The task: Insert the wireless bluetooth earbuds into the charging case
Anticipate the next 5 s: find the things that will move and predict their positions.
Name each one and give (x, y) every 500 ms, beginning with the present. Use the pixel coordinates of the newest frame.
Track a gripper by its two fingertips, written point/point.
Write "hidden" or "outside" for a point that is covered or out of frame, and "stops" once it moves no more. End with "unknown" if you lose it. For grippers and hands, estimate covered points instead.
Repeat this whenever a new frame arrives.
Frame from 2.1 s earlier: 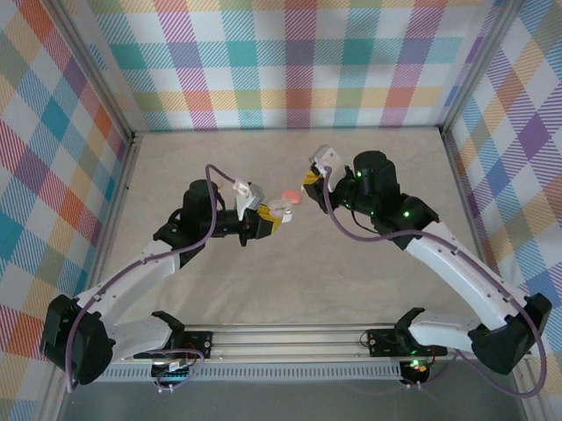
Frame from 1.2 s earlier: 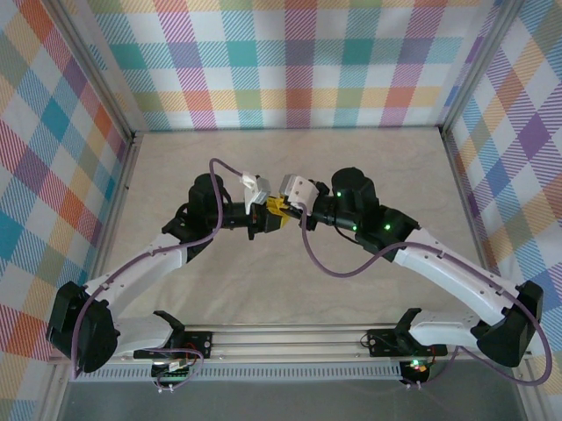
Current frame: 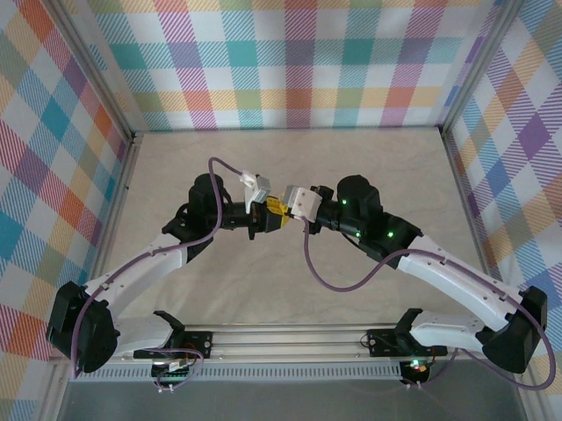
robot's right gripper: (282, 202)/(284, 197) (283, 205)/(285, 197) (284, 209)/(288, 197) (303, 184)/(313, 170) (308, 177)/(318, 173) (295, 190)/(302, 188) (293, 193)/(298, 191) (295, 196)/(300, 193) (290, 201)/(295, 200) stops

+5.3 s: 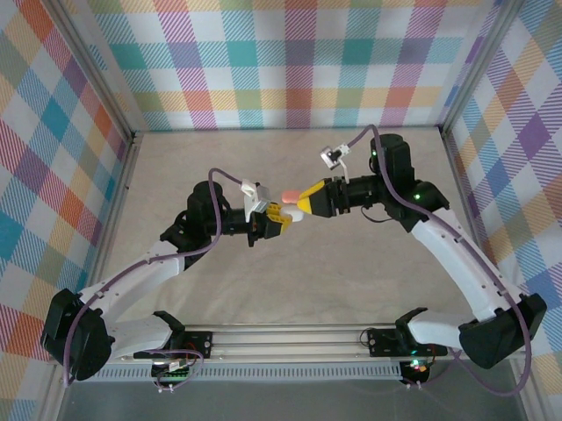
white charging case: (292, 213) (295, 215) (297, 214) (308, 208) (331, 219) (344, 233) stops
robot's left gripper: (288, 215)/(290, 220) (292, 218)/(293, 222) (296, 218)/(296, 222) (287, 199)/(297, 223) (239, 207)/(266, 219) (238, 203)/(265, 211) (243, 202)/(268, 210) (234, 205)/(260, 210) (237, 204)/(262, 209) (239, 206)/(262, 211) (235, 213)/(257, 216)
robot's right gripper: (299, 204)/(301, 198) (301, 225)/(307, 213) (299, 219)/(300, 213) (303, 210)/(305, 207) (328, 225)/(331, 226) (344, 230)/(349, 233) (350, 227)/(365, 233) (314, 198)/(331, 198) (278, 192)/(298, 191) (282, 196)/(303, 193) (283, 198)/(298, 196)

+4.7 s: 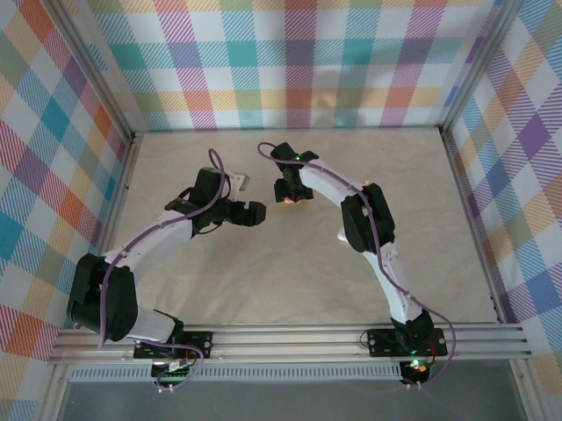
pink charging case: (292, 197) (291, 198) (294, 193) (299, 185) (301, 181) (301, 181) (302, 181) (297, 184) (278, 185) (276, 175) (279, 170)
robot's left gripper: (240, 207)/(262, 212) (236, 212)/(257, 216) (262, 191)/(278, 205) (286, 182)/(301, 197) (296, 177)/(307, 188) (302, 180)/(306, 184) (301, 182)/(305, 186) (301, 185)/(303, 188) (274, 188)/(276, 190) (273, 174)/(275, 177) (279, 172)/(280, 173)
robot's right gripper: (282, 198)/(301, 196) (282, 201)/(297, 201) (285, 160)/(299, 164) (294, 176)/(307, 182) (294, 177)/(307, 183) (295, 174)/(308, 181) (299, 169)/(311, 182) (297, 172)/(309, 184) (310, 177)/(315, 177) (296, 180)/(297, 178) (290, 172)/(290, 170)

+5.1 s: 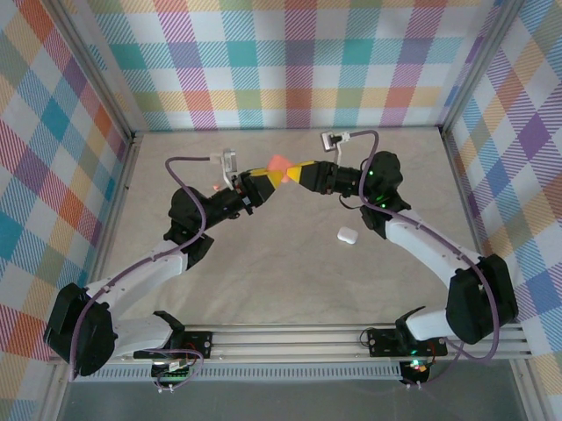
pink charging case: (280, 169) (278, 170) (284, 177) (291, 203) (292, 206) (292, 208) (292, 208) (291, 210) (291, 213) (289, 218) (290, 218)
robot's left gripper: (279, 171)/(280, 172) (277, 171)/(280, 175) (267, 180)/(277, 196) (275, 198)/(281, 218) (284, 197)/(288, 214) (291, 203)/(292, 213) (291, 209)/(291, 214) (288, 209)/(289, 213) (289, 215)/(290, 219) (287, 221)/(288, 225) (286, 221)/(287, 226)
robot's right gripper: (288, 172)/(288, 170) (285, 174)/(285, 172) (291, 182)/(292, 179) (298, 206)/(298, 201) (300, 213)/(299, 207) (300, 211)/(300, 205) (298, 208)/(299, 196) (297, 202)/(300, 190) (309, 182)/(319, 173) (343, 174)/(356, 176) (358, 184)/(368, 188)

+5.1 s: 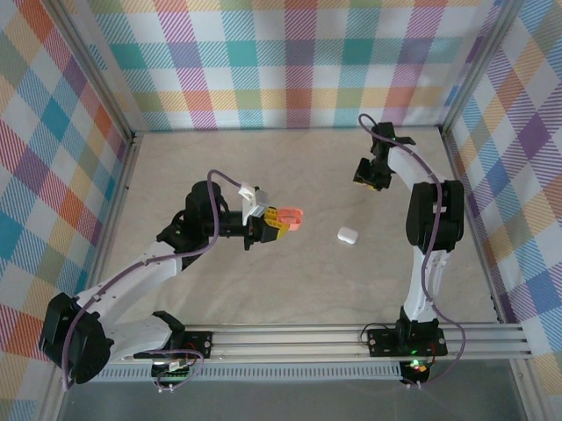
pink earbud: hidden (365, 182) (365, 182) (366, 183) (366, 183) (365, 187) (351, 208) (341, 218) stops
robot's right gripper: (360, 182)/(369, 186) (368, 179)/(378, 183) (367, 178)/(376, 182) (365, 181)/(373, 185) (366, 183)/(372, 185) (367, 188)/(368, 188) (349, 215)/(349, 215) (340, 219)/(348, 220) (340, 209)/(348, 210) (337, 213)/(345, 213) (338, 214)/(345, 214)

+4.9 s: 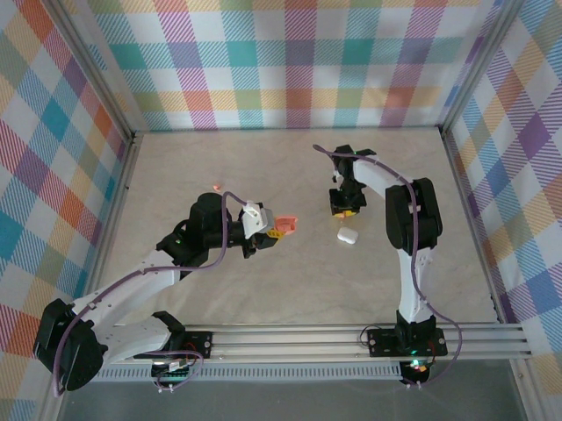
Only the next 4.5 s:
pink charging case: (284, 225) (284, 224) (284, 224) (288, 221) (292, 219) (295, 212) (296, 206) stops
pink earbud: (342, 217) (341, 215) (340, 210) hidden hidden hidden (305, 193) (300, 196) stops
robot's left gripper: (282, 228)/(284, 233) (281, 227)/(282, 232) (281, 226)/(283, 231) (284, 224)/(285, 229) (290, 226)/(291, 230) (295, 214)/(297, 218) (296, 209)/(298, 213) stops
robot's right gripper: (338, 215)/(346, 214) (339, 215)/(343, 214) (339, 206)/(342, 206) (338, 195)/(340, 195) (335, 183)/(336, 183) (321, 181)/(322, 181) (304, 190)/(306, 189) (303, 195)/(304, 193) stops

